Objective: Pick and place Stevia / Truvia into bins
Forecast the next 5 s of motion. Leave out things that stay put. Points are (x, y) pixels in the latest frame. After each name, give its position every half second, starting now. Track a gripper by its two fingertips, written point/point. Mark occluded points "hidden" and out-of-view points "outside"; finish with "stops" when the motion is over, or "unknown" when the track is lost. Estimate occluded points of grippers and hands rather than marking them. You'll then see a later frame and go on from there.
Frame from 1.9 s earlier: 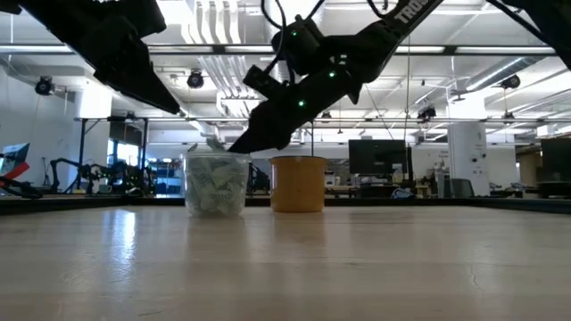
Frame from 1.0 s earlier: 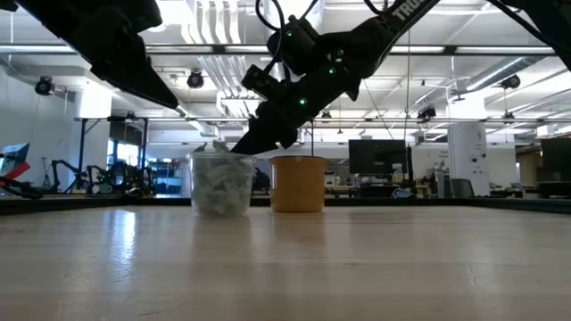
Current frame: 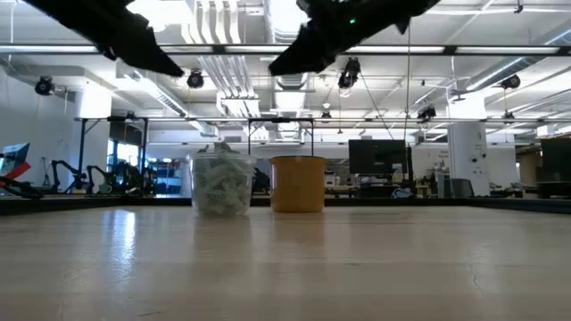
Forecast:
robot's left gripper: (175, 72)/(181, 74) (163, 35)/(161, 31) (130, 25)/(120, 18) (123, 9)/outside (141, 44)/(131, 35) (142, 72)/(132, 65) (144, 80)/(135, 73) stops
robot's right gripper: (269, 72)/(269, 74) (353, 19)/(352, 24) (399, 13)/(393, 18) (410, 17)/(401, 23) (408, 22)/(400, 28) (416, 37)/(408, 41) (452, 33)/(442, 38) (446, 53)/(438, 60) (444, 62)/(437, 68) (442, 83)/(437, 87) (449, 75)/(443, 79)

